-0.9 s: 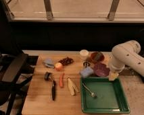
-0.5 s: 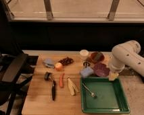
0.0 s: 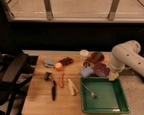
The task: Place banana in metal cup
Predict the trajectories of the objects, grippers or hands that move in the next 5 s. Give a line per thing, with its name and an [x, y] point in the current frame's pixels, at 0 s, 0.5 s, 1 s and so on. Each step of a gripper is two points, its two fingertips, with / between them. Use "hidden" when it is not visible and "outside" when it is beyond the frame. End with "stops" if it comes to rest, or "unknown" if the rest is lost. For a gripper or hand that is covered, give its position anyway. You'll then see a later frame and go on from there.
robot's right gripper: [110, 81]/[107, 67] [110, 81]/[107, 67] [110, 81]/[107, 67] [110, 79]/[106, 66] [99, 77]/[91, 64] [86, 77]/[75, 67] [86, 78]/[74, 68] [78, 77]/[65, 71] [75, 78]/[62, 74] [75, 80]/[63, 76] [75, 80]/[63, 77]

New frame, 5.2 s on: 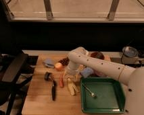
peeled yellow banana: [72, 87] [73, 87] [73, 87] [74, 81] [76, 71] [83, 63] [84, 61] [85, 59] [86, 59] [88, 62] [88, 63]
robot's right gripper: [75, 81]/[63, 78] [76, 85]/[64, 82] [75, 87]/[69, 85] [72, 82]/[71, 82] [75, 69]/[75, 68] [85, 61]/[84, 60] [85, 60]/[85, 59] [85, 57]/[84, 56] [88, 62]/[84, 55] [90, 66]/[84, 56] [91, 67]/[86, 56]

